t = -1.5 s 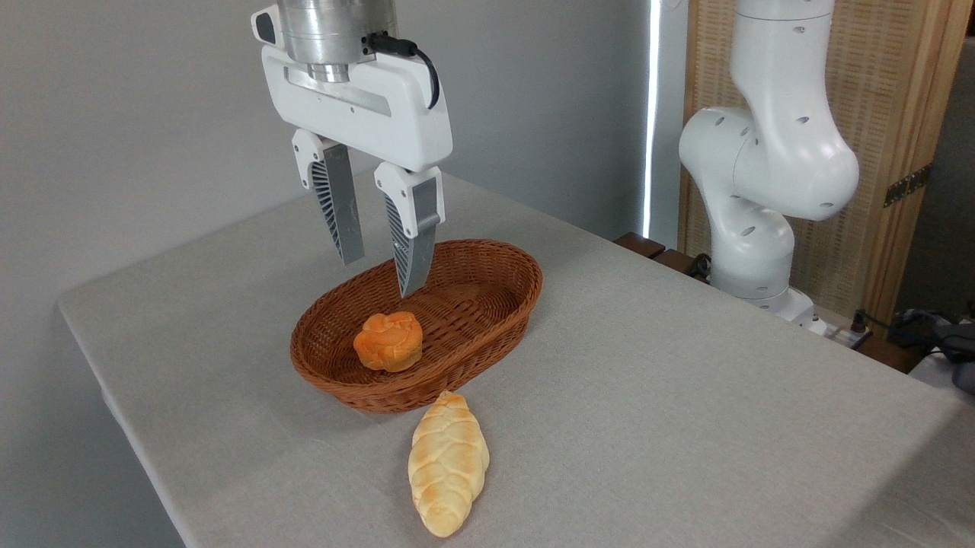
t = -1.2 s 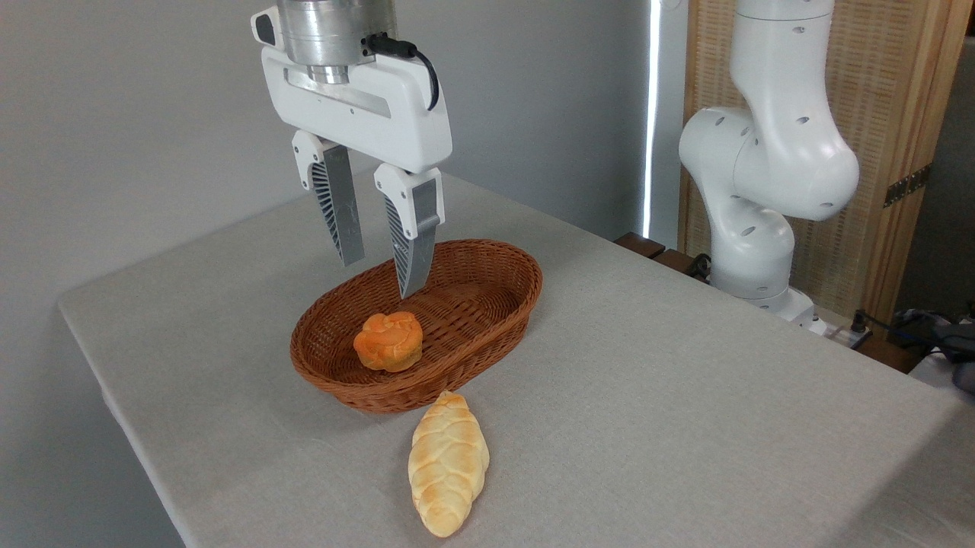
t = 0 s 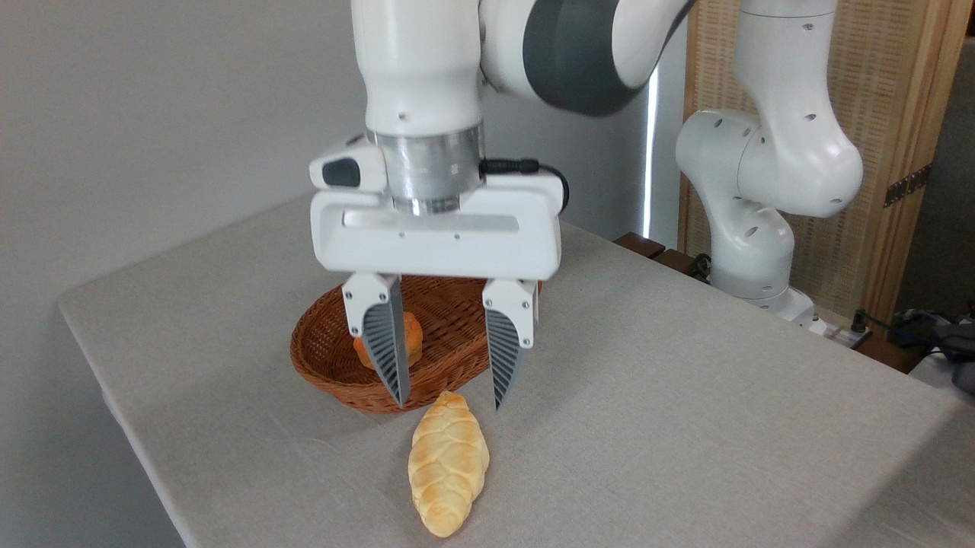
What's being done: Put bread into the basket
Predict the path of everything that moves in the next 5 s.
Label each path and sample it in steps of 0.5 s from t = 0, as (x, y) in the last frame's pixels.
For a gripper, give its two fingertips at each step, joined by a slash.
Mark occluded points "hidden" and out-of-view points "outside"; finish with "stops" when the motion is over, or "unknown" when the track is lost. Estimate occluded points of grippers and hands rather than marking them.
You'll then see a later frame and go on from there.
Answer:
long braided bread loaf: (448, 463) (448, 463) (447, 463) (447, 463) (448, 459) (458, 439) (426, 335) (430, 275) (431, 268) (431, 283) (454, 323)
white robot gripper with gray fingers: (402, 406)/(497, 411) (401, 452)/(491, 461) (403, 470)/(485, 481) (406, 468)/(479, 481) (412, 463)/(475, 477) (422, 439)/(484, 456) (392, 327)/(450, 348) (403, 271)/(444, 290) (405, 266)/(444, 285) (399, 271)/(439, 291) (387, 268)/(434, 290)

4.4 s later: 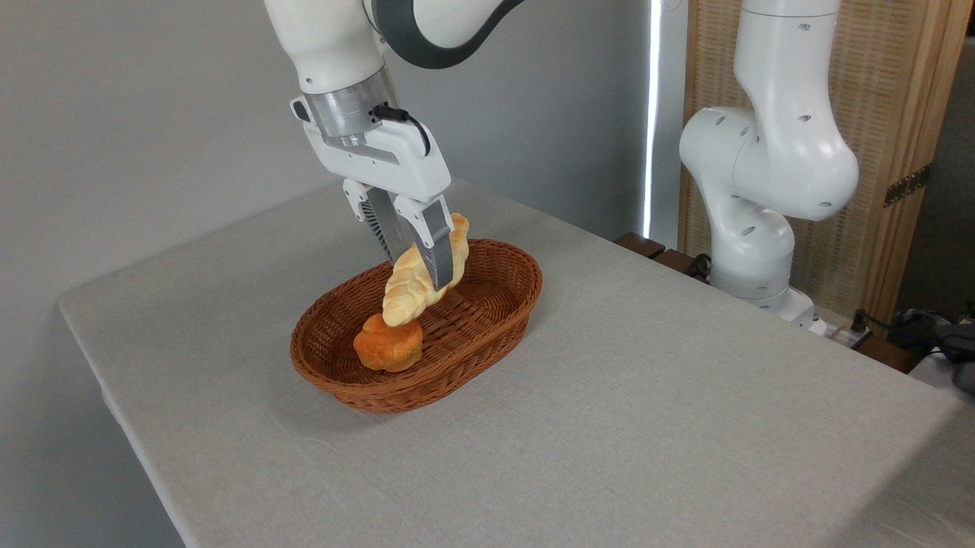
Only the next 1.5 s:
long braided bread loaf: (425, 272) (454, 323) stops
white robot gripper with gray fingers: (399, 271)/(439, 291) (396, 272)/(442, 294) (352, 250)/(402, 274) (364, 242)/(411, 279)

